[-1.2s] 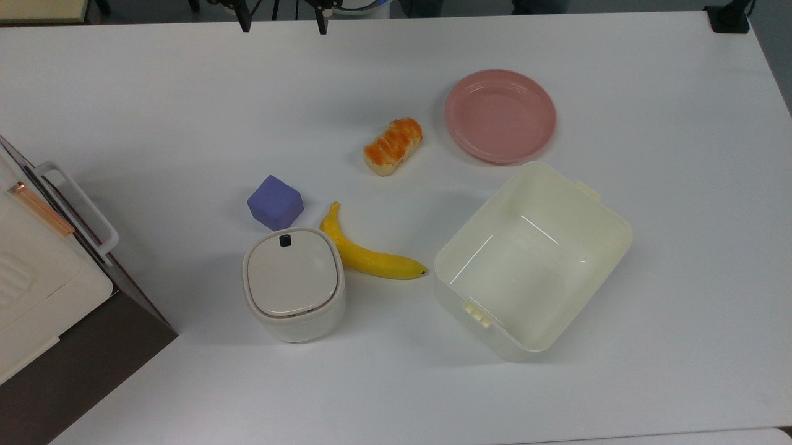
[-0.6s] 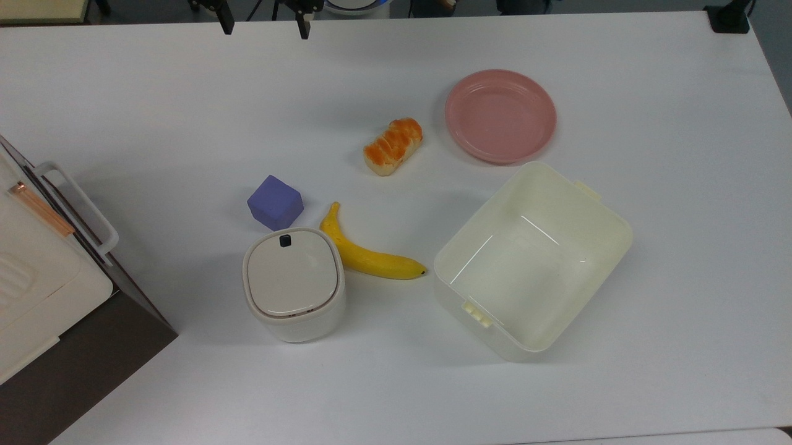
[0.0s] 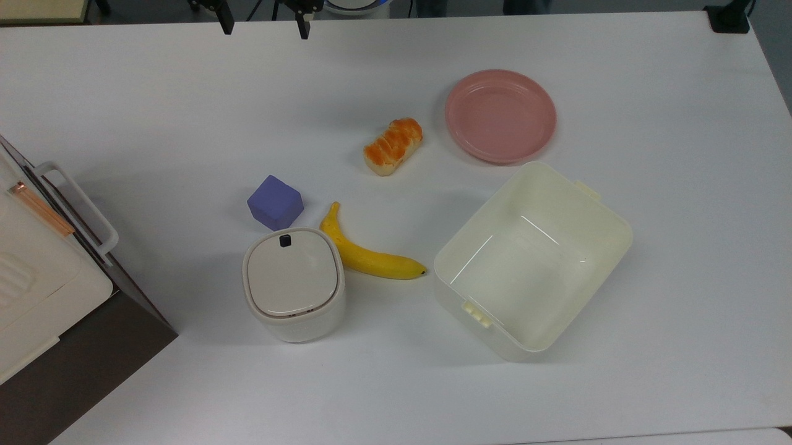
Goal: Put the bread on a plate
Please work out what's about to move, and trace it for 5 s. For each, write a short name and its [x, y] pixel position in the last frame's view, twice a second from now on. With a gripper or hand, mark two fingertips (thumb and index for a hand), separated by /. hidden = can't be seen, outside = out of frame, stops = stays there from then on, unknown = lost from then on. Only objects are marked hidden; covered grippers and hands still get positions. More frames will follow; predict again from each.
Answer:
orange-topped bread roll: [394, 146] [394, 146] [345, 141] [286, 135] [278, 135] stops
small white lidded bin: [293, 284] [293, 284] [296, 289] [300, 295] [322, 313] stops
crumpled white paper ball: hidden [386, 101] hidden hidden [387, 98] [389, 127] [380, 138] stops
human hand: outside [402, 88]/[376, 96] [376, 157]/[342, 163] [344, 240]/[300, 244] [388, 118]/[353, 121] [407, 114]/[375, 119] outside outside outside outside outside
gripper: [233, 28]/[300, 31] [230, 28]/[297, 32] [230, 28]/[297, 32] [230, 28]/[297, 32] [230, 28]/[297, 32] [230, 28]/[297, 32] [230, 28]/[297, 32] [234, 33]/[300, 37] [244, 58]/[306, 40] [260, 116]/[303, 79] [290, 152]/[319, 116]

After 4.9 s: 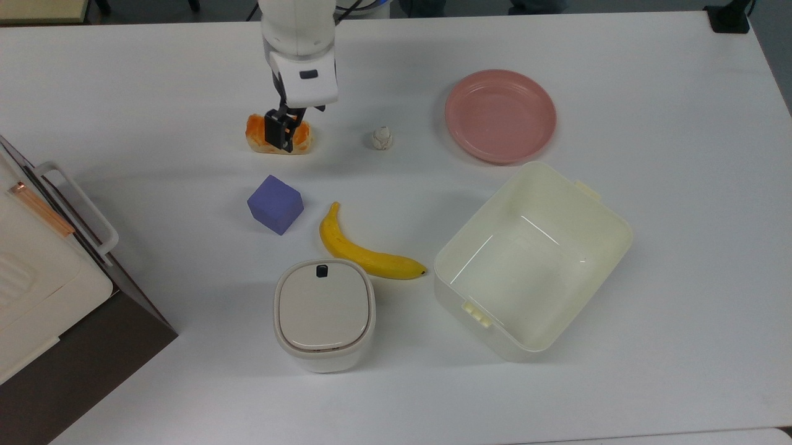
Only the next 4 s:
orange-topped bread roll: [278, 135] [278, 135] [279, 135] [320, 126] [445, 107] [493, 110] [494, 102] stops
gripper: [287, 148]/[318, 112] [274, 155]/[298, 120] [270, 159]/[285, 129] [298, 140]/[313, 115] [445, 117]/[458, 96] [491, 115]/[510, 88] [442, 71]/[487, 48] [279, 51]/[344, 52] [239, 40]/[303, 51]

